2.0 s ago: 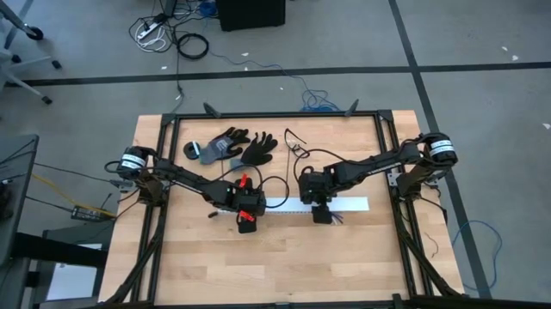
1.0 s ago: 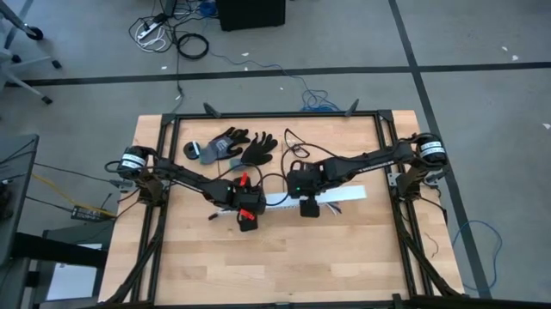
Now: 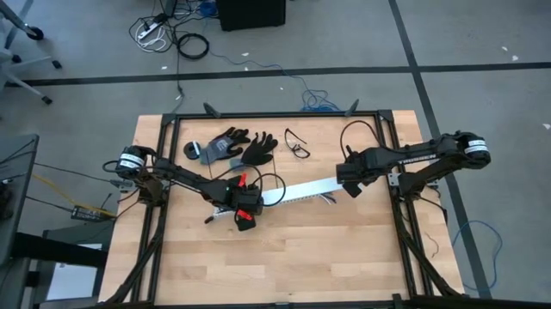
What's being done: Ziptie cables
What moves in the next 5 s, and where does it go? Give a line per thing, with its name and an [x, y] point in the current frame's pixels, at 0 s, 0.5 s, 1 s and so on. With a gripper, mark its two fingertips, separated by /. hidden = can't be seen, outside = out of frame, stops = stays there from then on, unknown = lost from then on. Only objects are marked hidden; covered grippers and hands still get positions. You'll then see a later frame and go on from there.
white cable duct cover: [299, 191] [297, 191] [296, 191] [295, 191] [294, 191] [312, 198] [326, 207] stops
slotted cable duct base: [271, 200] [270, 200] [269, 200] [268, 201] [268, 200] [286, 206] [297, 211] stops
bundle of cables: [270, 202] [269, 202] [268, 202] [266, 202] [266, 202] [283, 207] [295, 213] stops
black zip tie: [213, 179] [211, 179] [209, 179] [207, 179] [207, 179] [228, 184] [241, 187] stops
black zip tie: [275, 170] [274, 170] [272, 170] [270, 170] [269, 171] [289, 175] [305, 178] stops
robot's left gripper: [246, 198]/[250, 211] [247, 198]/[250, 211] [246, 198]/[249, 211] [244, 199]/[247, 212] [245, 199]/[248, 212] [258, 201]/[263, 213] [273, 205]/[275, 221] [262, 202]/[262, 220] [263, 204]/[263, 220] [266, 206]/[266, 220] [269, 208]/[269, 222]
robot's right gripper: [365, 175]/[365, 174] [365, 178]/[365, 178] [372, 172]/[372, 172] [347, 177]/[347, 177] [348, 172]/[349, 170] [308, 175]/[309, 172] [304, 196]/[304, 190] [297, 215]/[293, 199] [284, 219]/[282, 209] [284, 212]/[283, 210] [286, 210]/[286, 210]

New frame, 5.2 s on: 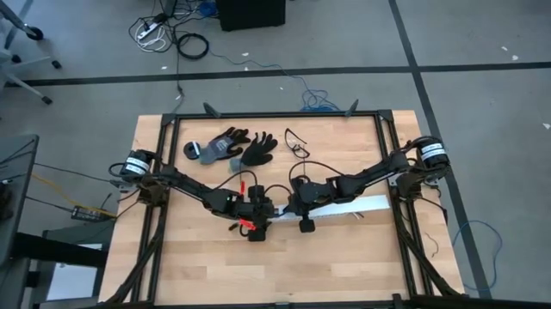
robot's right gripper: [285, 211]/[285, 211] [282, 211]/[282, 211] [285, 209]/[285, 208] [285, 212]/[285, 212] [282, 211]/[282, 211] [284, 211]/[284, 211] [285, 212]/[285, 212] [289, 211]/[289, 211] [280, 212]/[280, 212] [298, 204]/[298, 204] [282, 215]/[282, 215]

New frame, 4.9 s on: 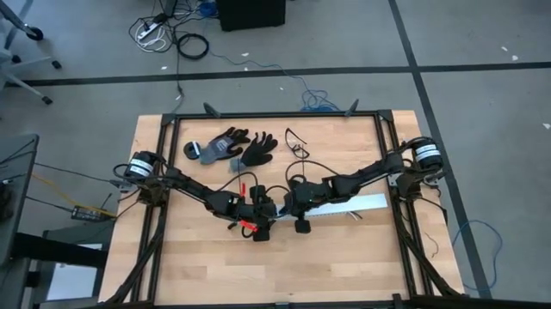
robot's right gripper: [284, 216]/[284, 216] [291, 218]/[289, 210] [303, 215]/[301, 197] [309, 218]/[307, 202] [309, 217]/[307, 203] [306, 217]/[305, 204] [302, 217]/[300, 204] [303, 217]/[301, 204] stops

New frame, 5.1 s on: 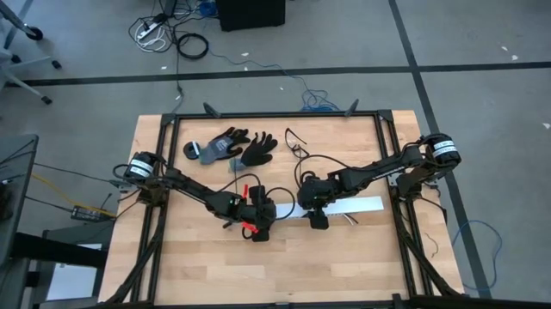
robot's left gripper: [273, 205]/[274, 219] [272, 204]/[273, 221] [271, 205]/[272, 221] [272, 207]/[272, 219] [272, 207]/[273, 219] [272, 206]/[273, 218] [272, 206]/[273, 218] [272, 206]/[273, 218] [270, 207]/[272, 219] [267, 204]/[268, 219] [261, 210]/[262, 225]
robot's right gripper: [306, 218]/[305, 206] [307, 217]/[305, 205] [306, 217]/[305, 204] [306, 217]/[305, 204] [303, 217]/[301, 205] [299, 218]/[297, 203] [289, 217]/[286, 202] [297, 209]/[297, 208] [289, 213]/[289, 213] stops

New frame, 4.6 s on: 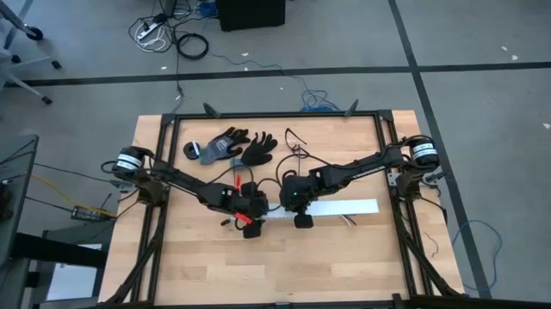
white cable duct cover: [318, 208] [318, 207] [315, 208] [313, 210] [311, 211] [311, 211] [310, 211] [310, 211] [309, 212] [308, 214] [306, 216]
black zip tie: [235, 186] [234, 189] [234, 189] [235, 190] [235, 191] [226, 196] [232, 191] stops
robot's left gripper: [265, 204]/[266, 220] [260, 210]/[262, 224] [261, 211]/[261, 225] [261, 211]/[262, 224] [261, 212]/[262, 226] [252, 210]/[252, 227] [251, 213]/[251, 229] [255, 213]/[256, 228] stops
robot's right gripper: [290, 212]/[290, 212] [291, 213]/[291, 213] [291, 210]/[291, 210] [290, 218]/[290, 217] [287, 218]/[287, 218] [287, 218]/[287, 218] [287, 219]/[287, 219] [286, 219]/[286, 219] [282, 217]/[282, 217] [286, 217]/[286, 217] [278, 225]/[278, 225]

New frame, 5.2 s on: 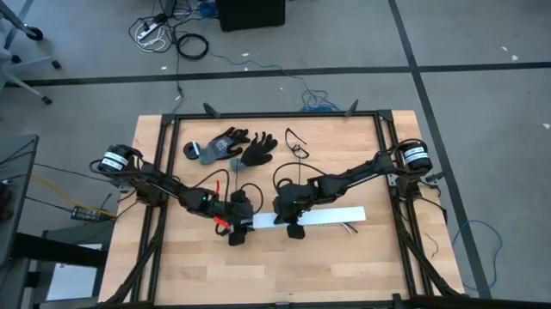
white cable duct cover: [306, 217] [305, 216] [304, 215] [303, 214] [299, 214] [294, 212] [290, 207] stops
slotted cable duct base: [290, 221] [291, 220] [292, 219] [293, 218] [292, 217] [290, 215] [287, 210] stops
bundle of cables: [290, 222] [291, 221] [291, 220] [292, 220] [291, 219] [289, 217] [286, 212] stops
black zip tie: [237, 193] [235, 194] [233, 195] [231, 196] [231, 196] [229, 196] [223, 197] [225, 192] stops
black zip tie: [300, 185] [299, 183] [298, 182] [297, 181] [295, 181] [292, 179] [285, 175] stops
robot's left gripper: [255, 215]/[255, 229] [250, 219]/[250, 234] [248, 220]/[247, 234] [250, 217]/[251, 230] [249, 216]/[250, 229] [250, 217]/[250, 231] [244, 220]/[244, 236] [236, 214]/[238, 231] [239, 212]/[242, 227] stops
robot's right gripper: [279, 224]/[279, 224] [279, 223]/[279, 223] [278, 225]/[278, 225] [270, 218]/[270, 218] [281, 221]/[281, 221] [274, 222]/[274, 222] [275, 218]/[275, 218] [273, 214]/[273, 214] [269, 215]/[269, 215] [263, 210]/[263, 210] [267, 215]/[267, 215]

